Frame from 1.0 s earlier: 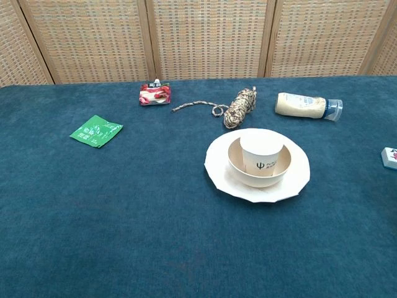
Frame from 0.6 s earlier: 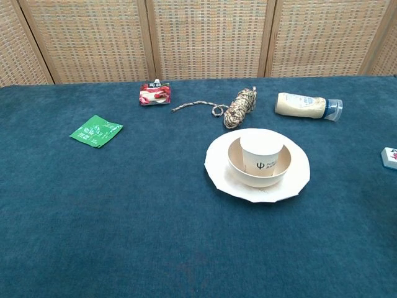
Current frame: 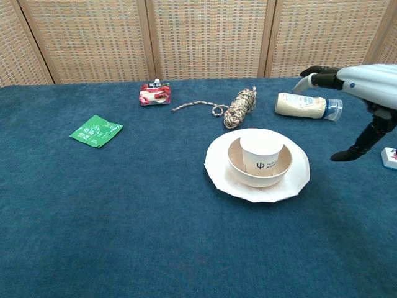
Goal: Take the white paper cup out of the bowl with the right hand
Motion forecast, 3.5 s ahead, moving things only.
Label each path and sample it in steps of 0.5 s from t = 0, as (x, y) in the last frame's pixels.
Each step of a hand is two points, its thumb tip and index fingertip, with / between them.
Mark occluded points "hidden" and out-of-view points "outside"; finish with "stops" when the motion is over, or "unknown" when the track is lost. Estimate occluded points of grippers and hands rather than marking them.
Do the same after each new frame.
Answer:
white paper cup: (261, 154) (261, 154) (261, 154) (263, 153) (276, 128) (330, 97) (347, 125) (350, 135)
right robot hand: (332, 158)/(295, 91) (283, 163)/(251, 112) (274, 165)/(249, 123) (273, 163)/(255, 129) (285, 137)/(271, 104) (339, 104)/(330, 71) (355, 133)/(346, 102) (359, 144)/(348, 112)

